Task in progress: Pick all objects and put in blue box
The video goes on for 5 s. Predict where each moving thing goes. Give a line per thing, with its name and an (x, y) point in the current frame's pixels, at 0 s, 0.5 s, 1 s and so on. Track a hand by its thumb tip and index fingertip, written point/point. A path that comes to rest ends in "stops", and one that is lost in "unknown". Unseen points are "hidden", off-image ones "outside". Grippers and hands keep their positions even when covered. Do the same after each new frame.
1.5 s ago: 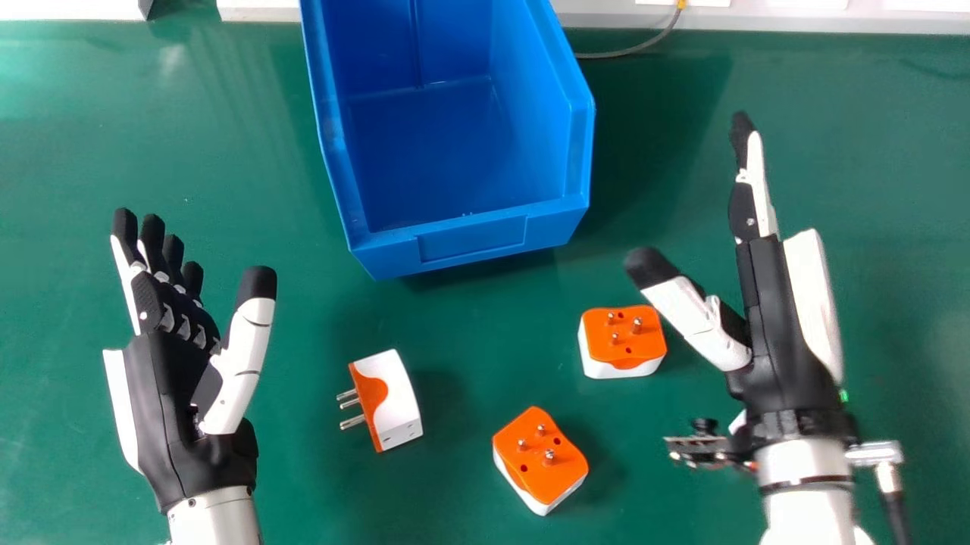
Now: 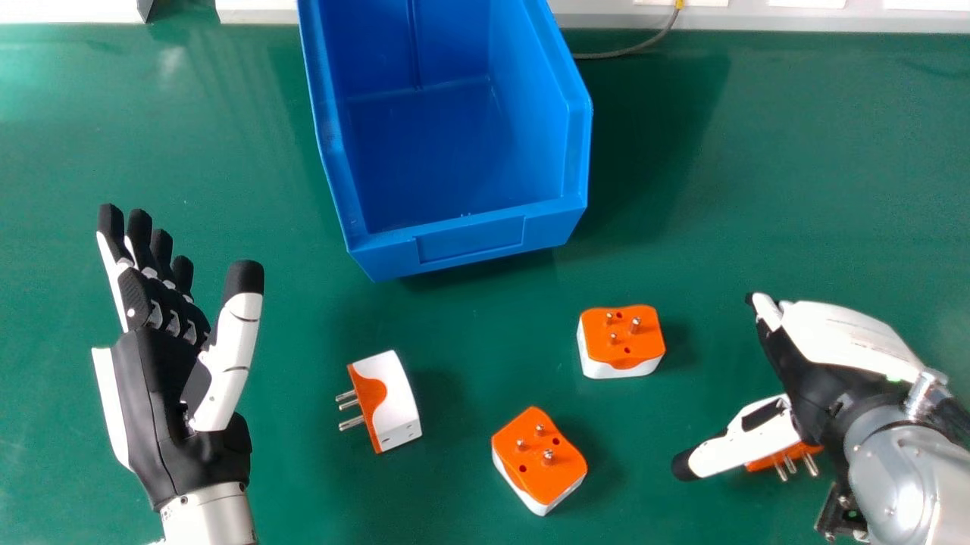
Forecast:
orange and white plug adapter: (782, 431) (781, 432) (779, 432) (778, 433) (778, 453) (786, 467) (795, 478) (800, 488) stops
right robot hand: (679, 468)/(750, 300) (687, 474)/(754, 307) (695, 480)/(757, 315) (703, 486)/(761, 322) (706, 475)/(757, 338) (718, 477)/(762, 356) (734, 486)/(760, 386) (739, 490)/(753, 410) (732, 483)/(745, 404) (727, 474)/(735, 372) (717, 481)/(739, 333)

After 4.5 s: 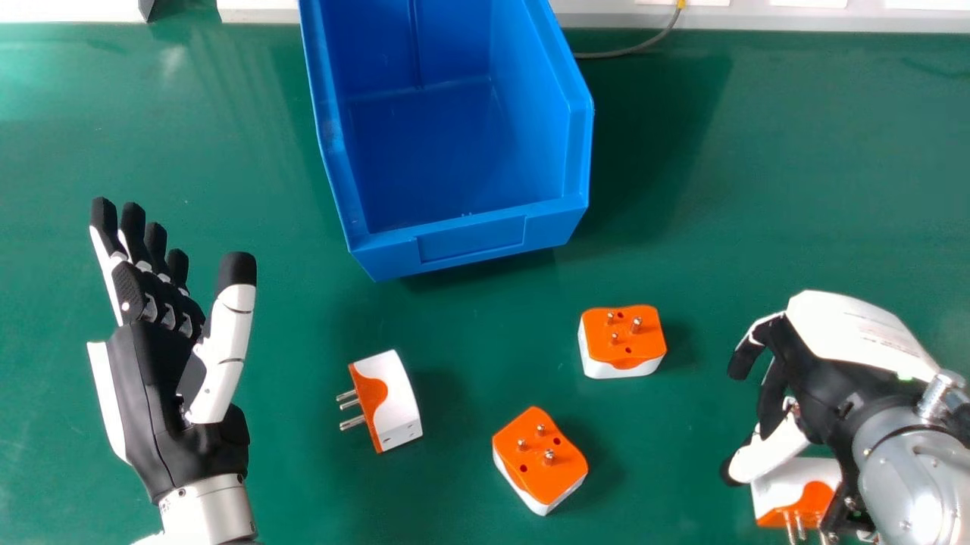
right robot hand: (727, 474)/(735, 372) (717, 481)/(739, 333) (717, 484)/(751, 299) (731, 509)/(763, 316) (749, 543)/(777, 357) (765, 543)/(794, 382) (766, 543)/(801, 386) (757, 543)/(793, 375) (747, 543)/(782, 362) (732, 522)/(761, 354) (726, 503)/(747, 363)

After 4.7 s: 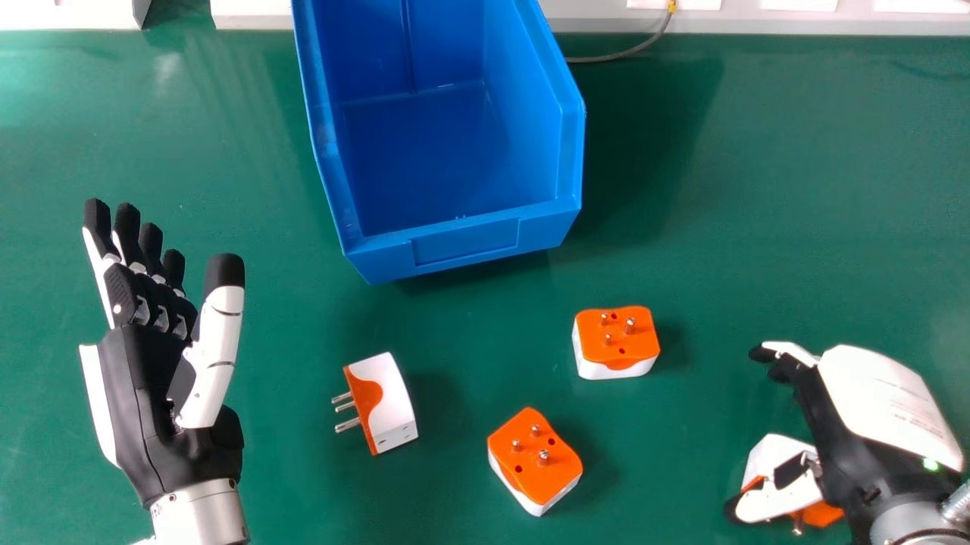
right robot hand: (731, 512)/(753, 354) (723, 497)/(742, 369) (715, 482)/(732, 383) (708, 472)/(726, 389) (699, 456)/(721, 380) (703, 418)/(730, 342) (716, 392)/(746, 315) (736, 387)/(767, 311) (755, 447)/(776, 355) (765, 525)/(779, 399) (740, 532)/(782, 348)

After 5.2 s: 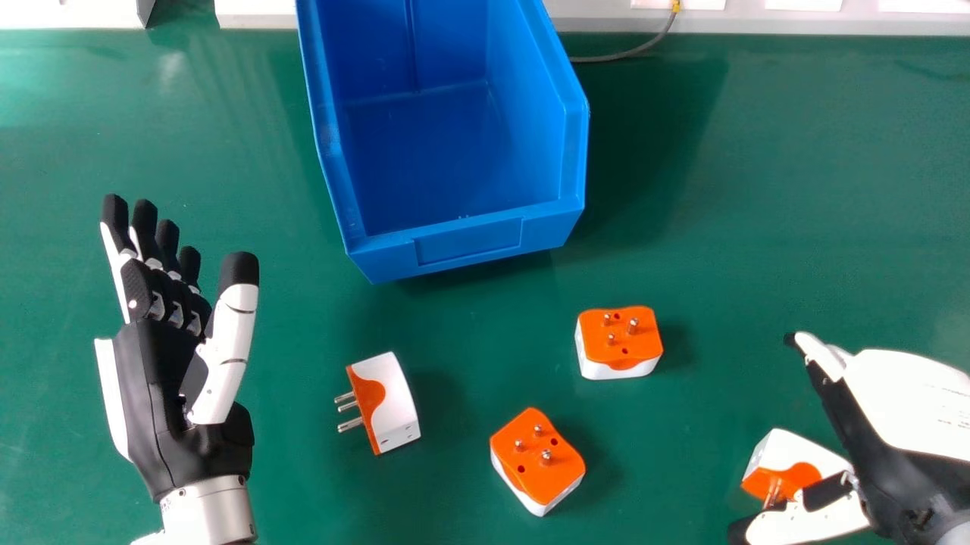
orange and white plug adapter: (797, 480) (797, 480) (797, 480) (797, 480) (797, 480) (801, 478) (818, 465) (818, 445) (809, 440) (806, 436) (802, 429)
left robot hand: (241, 259)/(114, 200) (244, 254)/(124, 197) (236, 253)/(115, 195) (241, 245)/(122, 186) (236, 242)/(116, 183) stops
right robot hand: (732, 534)/(788, 339) (738, 542)/(794, 345) (738, 543)/(787, 356) (738, 543)/(784, 348) (738, 543)/(777, 342) (747, 542)/(777, 343) (779, 530)/(797, 360) (784, 510)/(806, 386) (775, 502)/(800, 397) (772, 498)/(799, 397) (768, 491)/(798, 393)

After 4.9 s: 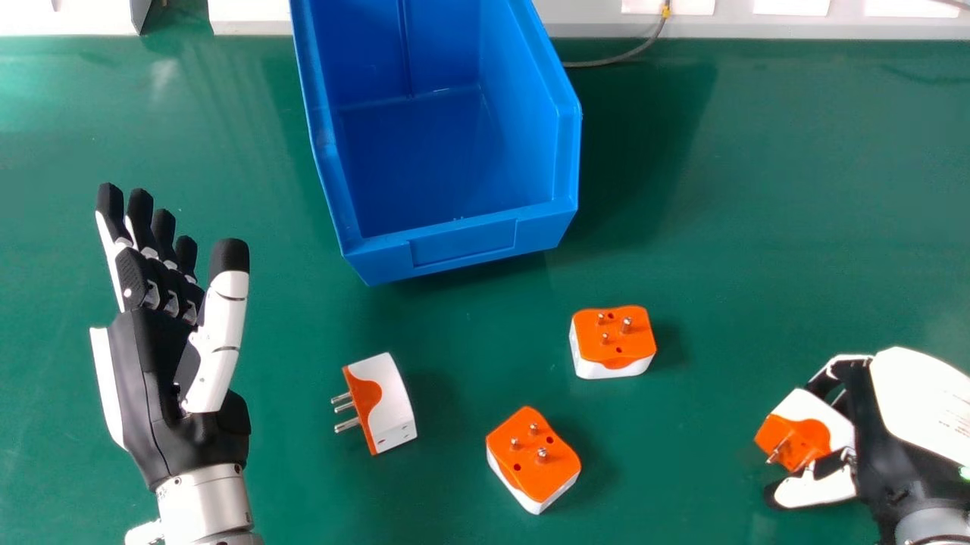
orange and white plug adapter: (803, 433) (796, 415) (788, 383) (757, 326) (627, 247) (506, 150) (483, 80) (470, 59) (475, 112) (476, 108) (476, 90)
left robot hand: (230, 245)/(109, 189) (230, 245)/(109, 189) (230, 243)/(110, 188) (233, 237)/(112, 183) (230, 232)/(111, 180) (229, 221)/(108, 170) (230, 218)/(107, 166) (229, 215)/(104, 163) (225, 213)/(100, 161) stops
right robot hand: (770, 495)/(799, 397) (760, 476)/(794, 378) (746, 440)/(785, 340) (711, 384)/(753, 278) (591, 318)/(617, 194) (483, 235)/(480, 97) (468, 163)/(462, 36) (469, 135)/(449, 21) (494, 174)/(445, 73) (498, 192)/(436, 62) (496, 204)/(425, 36)

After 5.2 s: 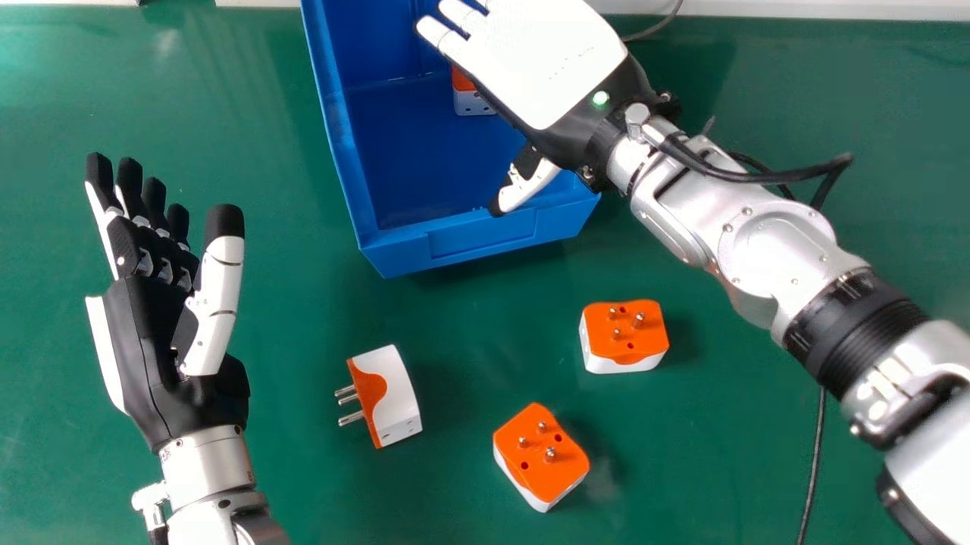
orange and white plug adapter: (476, 83) (475, 84) (474, 84) (473, 85) (473, 85) (470, 86) (457, 93) (447, 95) (440, 97) stops
right robot hand: (496, 209)/(421, 26) (518, 282)/(465, 92) (540, 355)/(508, 159) (562, 428)/(552, 226) (605, 417)/(588, 220) (622, 419)/(594, 232) (612, 438)/(571, 270) (600, 427)/(561, 274) (590, 415)/(554, 281) (588, 405)/(561, 296) (588, 401)/(565, 298)

